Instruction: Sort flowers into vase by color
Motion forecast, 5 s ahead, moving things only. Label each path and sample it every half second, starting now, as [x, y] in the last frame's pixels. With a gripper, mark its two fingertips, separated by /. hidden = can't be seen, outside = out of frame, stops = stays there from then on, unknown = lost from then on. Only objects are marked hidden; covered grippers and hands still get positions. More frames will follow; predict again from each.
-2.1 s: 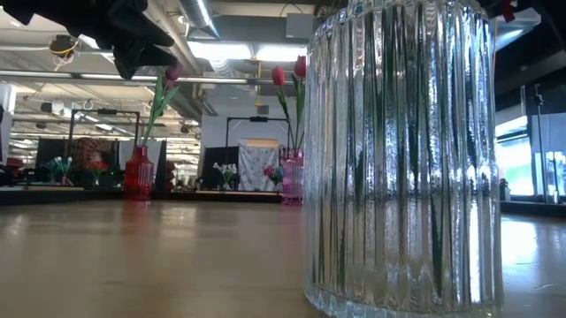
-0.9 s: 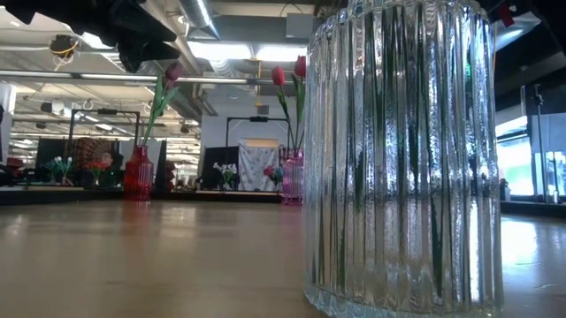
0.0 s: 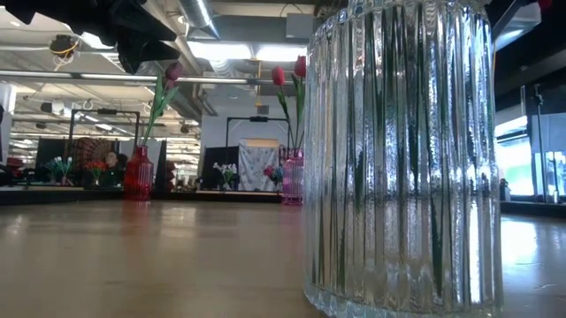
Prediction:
robot's left gripper: [178, 54]/[174, 38] [180, 50]/[176, 34] [182, 46]/[177, 32] [182, 43]/[177, 27] [183, 41]/[177, 27] [180, 47]/[175, 34] [182, 44]/[176, 32] outside outside outside outside
robot's right gripper: [431, 186]/[445, 189] [432, 183]/[443, 187] [431, 192]/[432, 192] [441, 169]/[452, 171] [426, 181]/[450, 186] [421, 194]/[430, 195] [417, 142]/[418, 142] [364, 7]/[364, 7] outside outside outside

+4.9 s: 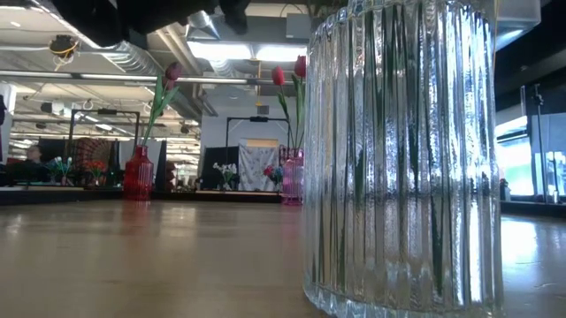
dark red tulip: hidden [305, 9] [300, 12] hidden [141, 42] [143, 64] [146, 75] [149, 72] [147, 76] [141, 94] [136, 105]
robot's left gripper: outside outside outside outside [154, 26]/[155, 26] [144, 68]/[145, 68] [153, 73]/[154, 73] [153, 72]/[154, 72] [148, 77]/[149, 77] [149, 93]/[151, 94] [131, 115]/[142, 117]

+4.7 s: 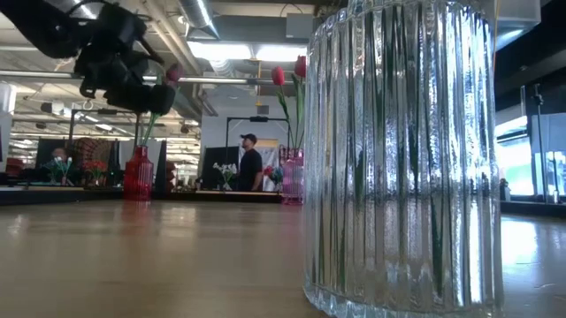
dark red tulip: [139, 104] [134, 106] [129, 107] stops
robot's left gripper: [142, 108]/[147, 109] [128, 117]/[140, 119] [136, 100]/[144, 96] [177, 19]/[168, 2] [174, 46]/[160, 32] [162, 36]/[146, 21] [158, 24]/[141, 8] outside [150, 11]/outside [133, 8]/outside outside
robot's right gripper: outside outside outside outside outside outside outside/[419, 26] [413, 25]/[405, 46] [452, 33]/[449, 36] [458, 58]/[457, 59] [446, 63]/[446, 63]

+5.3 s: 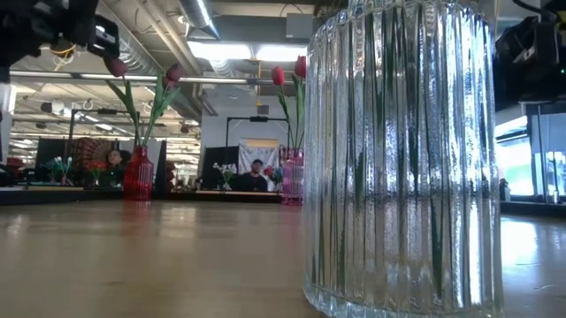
robot's left gripper: outside [128, 43]/[107, 31] [132, 77]/[114, 68] [130, 85]/[113, 77] stops

